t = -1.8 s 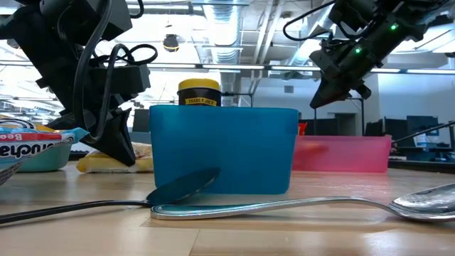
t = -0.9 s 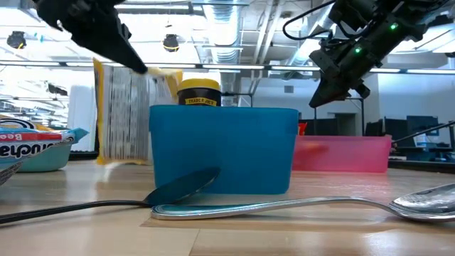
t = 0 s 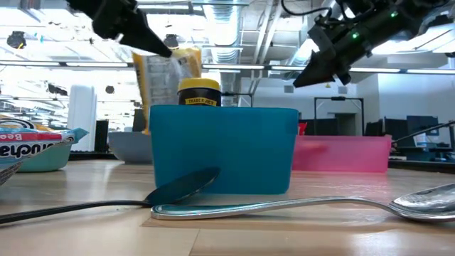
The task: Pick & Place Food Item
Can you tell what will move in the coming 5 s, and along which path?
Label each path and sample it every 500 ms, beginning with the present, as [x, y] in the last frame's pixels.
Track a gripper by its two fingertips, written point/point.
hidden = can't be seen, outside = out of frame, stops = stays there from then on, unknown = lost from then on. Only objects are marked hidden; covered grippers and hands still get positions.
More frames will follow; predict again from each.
yellow ramen packet: [169, 91] [199, 73] [208, 69] [217, 64] [224, 63] [231, 66] [228, 72] [227, 74] [227, 74] [246, 81] [247, 86]
robot's left gripper: [173, 53]/[173, 53] [198, 36]/[198, 36] [206, 23]/[206, 23] [216, 23]/[216, 23] [225, 28]/[225, 28] [227, 28]/[227, 28] [226, 35]/[226, 35] [226, 36]/[226, 36] [226, 36]/[226, 36] [227, 36]/[226, 35] [222, 33]/[220, 28]
robot's right gripper: [294, 85]/[294, 85] [279, 62]/[279, 62] [264, 47]/[264, 47] [263, 38]/[263, 41] [264, 19]/[261, 32] [250, 27]/[247, 40] [239, 36]/[238, 47] [246, 37]/[245, 46] [246, 40]/[245, 43] [246, 44]/[246, 44] [248, 54]/[248, 54]

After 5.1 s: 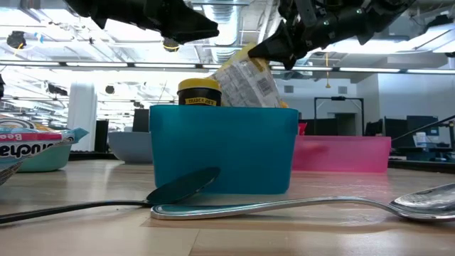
yellow ramen packet: [247, 87] [270, 85] [294, 83] [320, 100] [335, 111] [340, 118] [338, 123] [336, 130] [338, 137] [345, 139] [349, 142]
robot's right gripper: [248, 55]/[248, 55] [264, 46]/[264, 46] [292, 53]/[292, 53] [317, 72]/[317, 72] [328, 84]/[328, 84] [329, 85]/[329, 85] [321, 97]/[321, 97] [316, 106]/[316, 106] [321, 114]/[321, 114] [331, 118]/[331, 118] [338, 129]/[338, 129]

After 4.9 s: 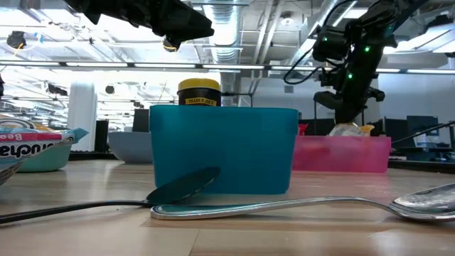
yellow ramen packet: [349, 142] [350, 142] [350, 143] [350, 143] [350, 142] [358, 147] stops
robot's left gripper: [214, 32]/[212, 25] [214, 32]/[212, 25] [214, 32]/[212, 25] [214, 32]/[212, 25] [214, 32]/[212, 25] [214, 32]/[212, 25] [214, 32]/[212, 25] [214, 32]/[212, 25] [214, 32]/[212, 25] [214, 32]/[212, 25] [187, 61]/[182, 53]
robot's right gripper: [338, 128]/[338, 128] [340, 130]/[341, 130] [340, 130]/[344, 129] [334, 129]/[338, 129] [331, 128]/[339, 126] [329, 113]/[335, 114] [326, 111]/[327, 111] [318, 103]/[318, 103] [316, 103]/[316, 103] [312, 101]/[312, 101] [311, 98]/[311, 98]

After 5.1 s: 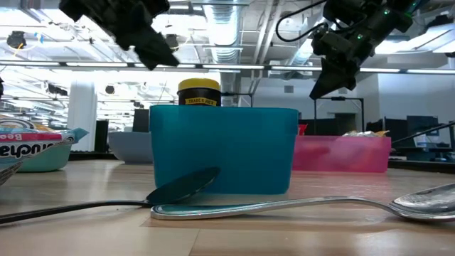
robot's left gripper: [178, 64]/[172, 54] [123, 78]/[108, 63] [106, 67]/[83, 47] [114, 47]/[86, 23] [102, 91]/[73, 68] [72, 151]/[42, 133] [83, 136]/[55, 116] [93, 120]/[63, 96] [102, 146]/[75, 125] [83, 137]/[51, 110] [79, 151]/[46, 123]

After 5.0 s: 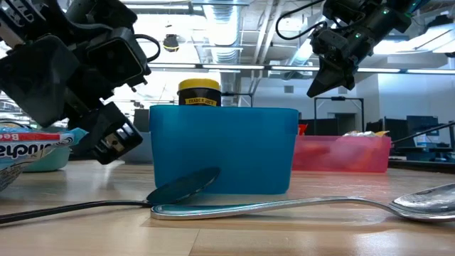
blue-edged Maruchan beef ramen packet: [18, 151] [15, 151] [12, 150] [14, 131] [20, 99] [127, 63] [191, 42] [204, 48] [206, 55] [208, 63] [215, 68]
robot's left gripper: [79, 151]/[46, 123] [62, 151]/[23, 123] [53, 144]/[37, 133] [45, 138]/[45, 138] [62, 72]/[62, 72] outside outside [200, 16]/[200, 16] [202, 29]/[202, 29] [207, 35]/[207, 35] [212, 38]/[212, 38]
robot's right gripper: [308, 96]/[308, 96] [308, 96]/[308, 96] [308, 96]/[308, 96] [308, 96]/[308, 96] [308, 96]/[308, 96] [307, 95]/[307, 95] [299, 87]/[299, 87] [283, 62]/[283, 62] [263, 65]/[263, 65] [262, 73]/[262, 73] [261, 68]/[263, 74]

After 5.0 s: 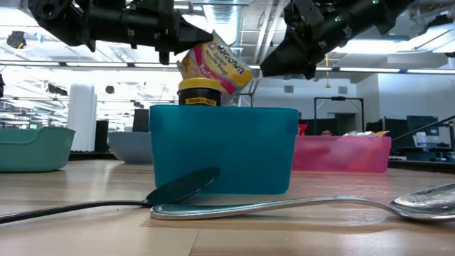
blue-edged Maruchan beef ramen packet: [215, 68] [215, 69] [217, 69] [218, 69] [219, 69] [219, 71] [220, 75] [226, 85] [244, 99] [272, 101] [289, 99]
robot's left gripper: [212, 38]/[212, 38] [212, 38]/[212, 38] [216, 42]/[216, 42] [217, 41]/[217, 41] [217, 38]/[217, 38] [217, 39]/[217, 39] [216, 41]/[217, 36] [214, 45]/[218, 33] [201, 35]/[203, 24] stops
robot's right gripper: [261, 68]/[263, 74] [257, 59]/[261, 72] [246, 76]/[251, 86] [246, 76]/[251, 85] [247, 76]/[249, 82] [248, 78]/[248, 80] [248, 79]/[248, 79] [249, 81]/[249, 81] [253, 81]/[253, 81] [278, 77]/[278, 77] [301, 83]/[301, 83]

